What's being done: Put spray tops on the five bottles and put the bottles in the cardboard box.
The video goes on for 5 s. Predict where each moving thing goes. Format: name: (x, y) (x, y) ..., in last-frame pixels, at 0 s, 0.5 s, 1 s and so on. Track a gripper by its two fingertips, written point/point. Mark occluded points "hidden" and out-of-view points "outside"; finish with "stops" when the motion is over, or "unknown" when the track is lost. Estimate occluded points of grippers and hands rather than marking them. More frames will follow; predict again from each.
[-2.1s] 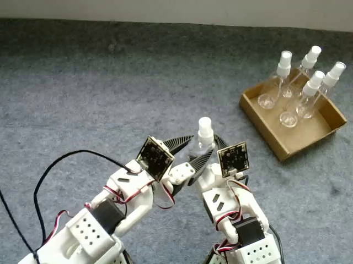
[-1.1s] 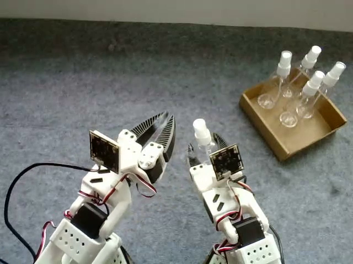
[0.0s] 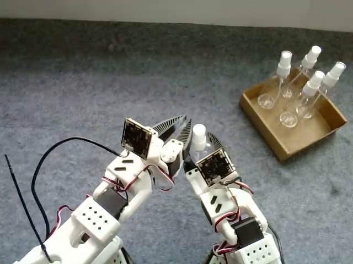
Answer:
clear spray bottle with white top: (201, 151) (202, 150) (209, 146) (220, 141) (224, 128) (224, 110) (198, 106) (181, 115) (183, 121) (193, 117) (194, 112)
left gripper: (185, 116)/(191, 119) (181, 119)/(187, 122) (174, 117)/(180, 120) (179, 129)/(185, 133) (192, 141)/(198, 144) (202, 149)/(207, 153) (202, 149)/(207, 153) (193, 141)/(199, 144) (189, 137)/(195, 141) (193, 142)/(199, 145) (193, 141)/(199, 145)
right gripper: (185, 146)/(208, 132) (188, 145)/(211, 132) (195, 139)/(220, 128) (204, 127)/(234, 122) (207, 113)/(240, 108) (207, 96)/(240, 92) (178, 97)/(211, 92) (163, 108)/(194, 101) (166, 114)/(198, 106) (176, 109)/(208, 103) (173, 103)/(207, 97)

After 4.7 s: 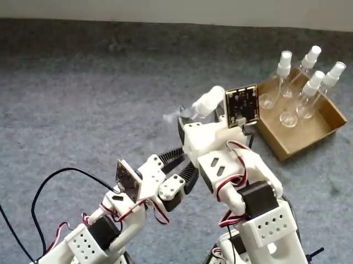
clear spray bottle with white top: (199, 114) (190, 110) (192, 119) hidden hidden hidden hidden hidden hidden hidden (309, 125)
left gripper: (197, 145)/(202, 148) (190, 139)/(196, 142) (181, 133)/(187, 136) (179, 132)/(185, 135) (182, 133)/(189, 136) (186, 134)/(192, 137) stops
right gripper: (181, 106)/(214, 100) (167, 101)/(203, 96) (164, 107)/(195, 97) (191, 111)/(218, 103) (237, 114)/(262, 111) (282, 117)/(305, 120) (292, 123)/(314, 130) (291, 125)/(312, 133) (290, 125)/(312, 133) (289, 124)/(315, 134) (295, 115)/(324, 126)

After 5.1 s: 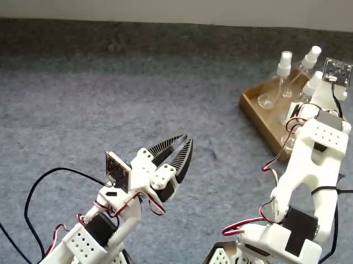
left gripper: (186, 134)/(192, 137) (186, 136)/(192, 139) (164, 123)/(171, 127) (124, 112)/(131, 114) (103, 121)/(109, 122) (105, 136)/(111, 137) (107, 150)/(112, 151) (103, 163)/(108, 163) (95, 174)/(100, 174) (105, 181)/(110, 181) (105, 184)/(110, 185)
right gripper: (296, 113)/(325, 124) (305, 97)/(336, 108) (318, 74)/(341, 80) (305, 83)/(317, 84) (274, 117)/(281, 116) (267, 134)/(273, 134) (259, 151)/(265, 151) (252, 159)/(257, 159) (243, 160)/(248, 160) (232, 172)/(237, 171) (229, 182)/(234, 182)

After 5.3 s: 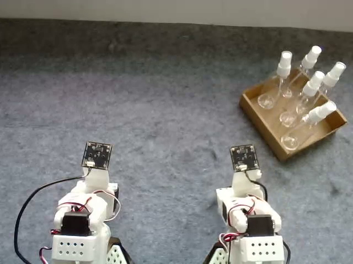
right gripper: (227, 189)/(232, 189) (238, 179)/(243, 178) (248, 168)/(253, 168) (259, 158)/(264, 158) (253, 151)/(258, 151) (238, 152)/(243, 151) (229, 168)/(234, 168) (226, 181)/(231, 181) (227, 185)/(232, 185) stops

